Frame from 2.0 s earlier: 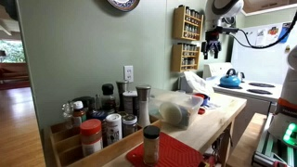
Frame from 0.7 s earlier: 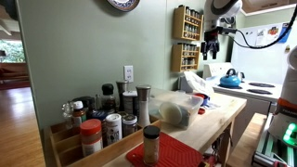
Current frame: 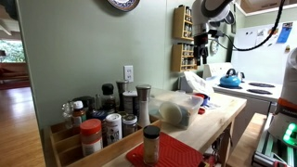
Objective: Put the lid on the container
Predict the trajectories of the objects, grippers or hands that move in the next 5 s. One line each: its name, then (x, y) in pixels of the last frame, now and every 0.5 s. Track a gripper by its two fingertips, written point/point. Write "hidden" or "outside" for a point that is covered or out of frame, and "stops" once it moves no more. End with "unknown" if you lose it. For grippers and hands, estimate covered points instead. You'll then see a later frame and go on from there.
small clear plastic container: (181, 96) (181, 96) (181, 96) (181, 96) (181, 96) (181, 96) (181, 92) (181, 89) (181, 87) (181, 86) (181, 89)
gripper: (205, 64)/(199, 66) (199, 65)/(195, 67) (188, 78)/(187, 81) (186, 88)/(185, 91) (185, 92)/(182, 95) (184, 96)/(183, 97) (183, 92)/(183, 92) (186, 75)/(186, 75) (188, 78)/(188, 78) (184, 82)/(184, 82) (184, 85)/(184, 85)

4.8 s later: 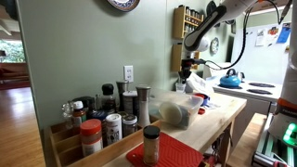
small clear plastic container: (181, 88) (181, 91) (181, 94) stops
gripper: (184, 84)/(184, 84) (185, 87)/(185, 87) (185, 89)/(185, 89) (184, 90)/(184, 90) (187, 85)/(182, 85) (199, 85)/(188, 85) (206, 88)/(192, 87) (207, 91)/(192, 90) (205, 98)/(189, 96) (203, 105)/(189, 101) (204, 107)/(189, 103)

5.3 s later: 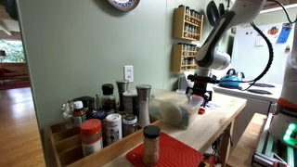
small red lid: (200, 111) (200, 111) (200, 111) (199, 111) (199, 111) (198, 110) (196, 106) (194, 99) (192, 91) (188, 87) (184, 86)
gripper: (204, 107)/(189, 103) (204, 108)/(190, 104) (205, 110)/(191, 106) (203, 113)/(193, 109) (203, 113)/(192, 109) (201, 112)/(192, 108) (200, 108)/(190, 105) (200, 97)/(190, 95) (198, 91)/(187, 89) (193, 85)/(183, 84) (187, 85)/(179, 85)

